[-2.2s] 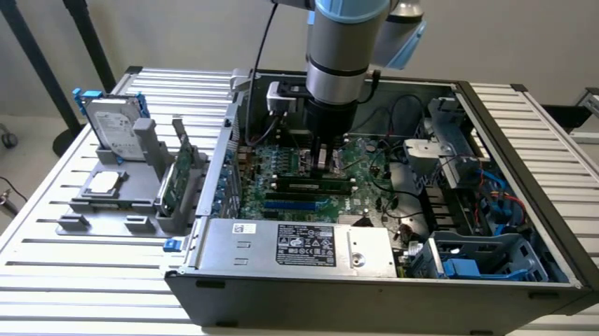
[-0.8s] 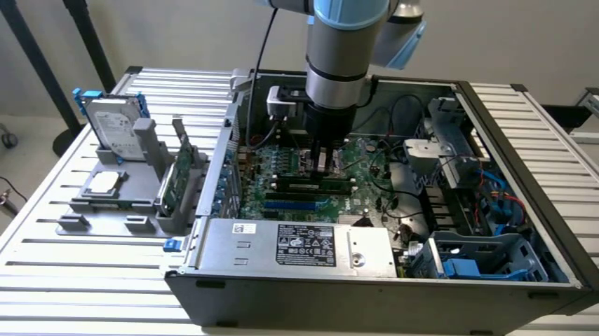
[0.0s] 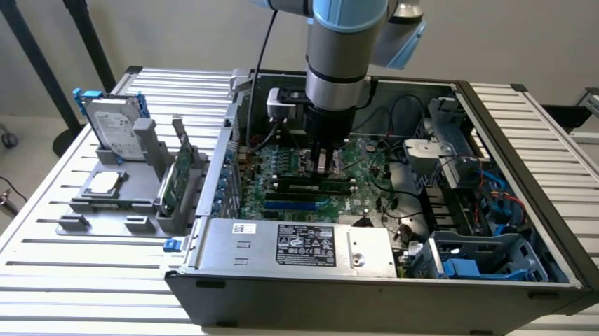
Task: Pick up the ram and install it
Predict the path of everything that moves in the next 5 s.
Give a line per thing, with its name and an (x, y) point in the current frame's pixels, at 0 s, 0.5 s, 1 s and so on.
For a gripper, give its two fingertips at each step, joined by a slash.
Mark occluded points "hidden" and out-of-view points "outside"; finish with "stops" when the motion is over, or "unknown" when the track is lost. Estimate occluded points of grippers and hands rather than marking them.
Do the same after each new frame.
gripper: (317, 184)/(317, 184) (317, 181)/(317, 181) (318, 173)/(318, 173) (316, 172)/(316, 172) (308, 173)/(308, 173) (302, 176)/(302, 176) (301, 179)/(301, 180) (300, 182)/(300, 183) (299, 183)/(299, 183) (299, 184)/(299, 185) (300, 178)/(300, 178)

